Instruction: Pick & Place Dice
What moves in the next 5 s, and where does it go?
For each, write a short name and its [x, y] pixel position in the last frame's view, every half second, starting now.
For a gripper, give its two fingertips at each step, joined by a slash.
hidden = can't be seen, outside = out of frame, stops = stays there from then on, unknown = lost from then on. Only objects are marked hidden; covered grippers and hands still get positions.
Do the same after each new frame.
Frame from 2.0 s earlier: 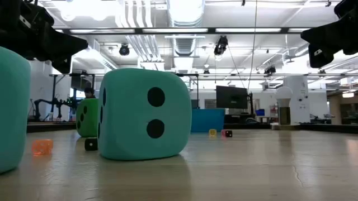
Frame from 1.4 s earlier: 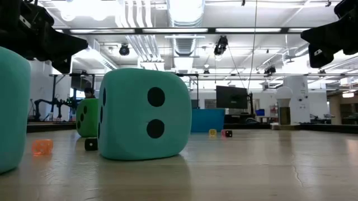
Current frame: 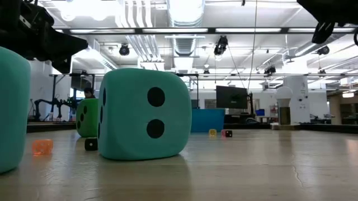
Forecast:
robot's left gripper: [88, 45]/[87, 43] [88, 45]/[87, 43] [88, 45]/[87, 43] [88, 45]/[87, 43] [89, 45]/[87, 44] [84, 7]/[83, 5] [98, 7]/[98, 5] [102, 13]/[103, 11] [98, 28]/[99, 26] [98, 29]/[100, 28] [120, 28]/[120, 28]

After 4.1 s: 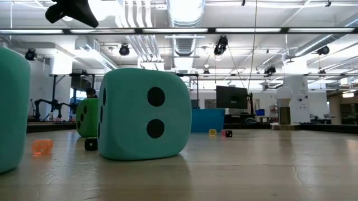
robot's left gripper: [98, 28]/[100, 27] [100, 29]/[102, 27] [122, 32]/[122, 32] [119, 58]/[119, 58] [115, 82]/[120, 81] [108, 97]/[121, 96] [108, 103]/[121, 103] [108, 107]/[122, 108] [109, 105]/[123, 106] [107, 109]/[121, 109] [107, 109]/[122, 110]

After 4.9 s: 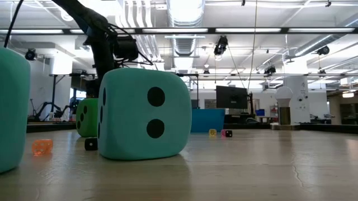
robot's left gripper: [108, 110]/[122, 111] [108, 106]/[123, 106] [107, 111]/[122, 111] [108, 112]/[122, 112] [109, 111]/[122, 111] [111, 106]/[124, 106] [120, 86]/[131, 86] [137, 78]/[146, 79] [159, 85]/[162, 88] [163, 94]/[163, 98] [160, 100]/[159, 106]

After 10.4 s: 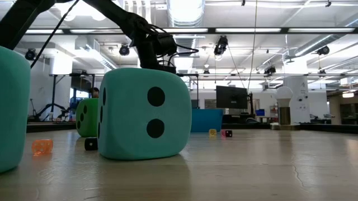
robot's left gripper: [159, 98]/[158, 106] [160, 97]/[159, 105] [160, 95]/[160, 103] [160, 94]/[160, 102] [160, 89]/[161, 97] [149, 72]/[152, 77] [118, 56]/[126, 57] [105, 46]/[115, 39] [102, 43]/[115, 35] [101, 42]/[114, 32] [104, 39]/[116, 26]

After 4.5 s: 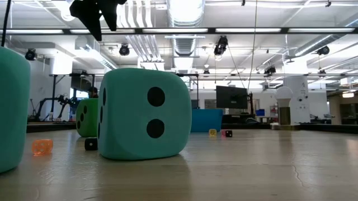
green foam die: [96, 118] [96, 118] [96, 118] [96, 118] [96, 118] [96, 118] [96, 118] [97, 118] [96, 116] [106, 99] [127, 87]
robot's left gripper: [101, 42]/[114, 32] [104, 39]/[116, 26] [107, 42]/[116, 28] [94, 65]/[104, 58] [94, 82]/[107, 78] [99, 89]/[114, 85] [94, 101]/[108, 98] [94, 109]/[108, 107] [94, 108]/[108, 105] [98, 97]/[112, 93] [129, 71]/[141, 63]

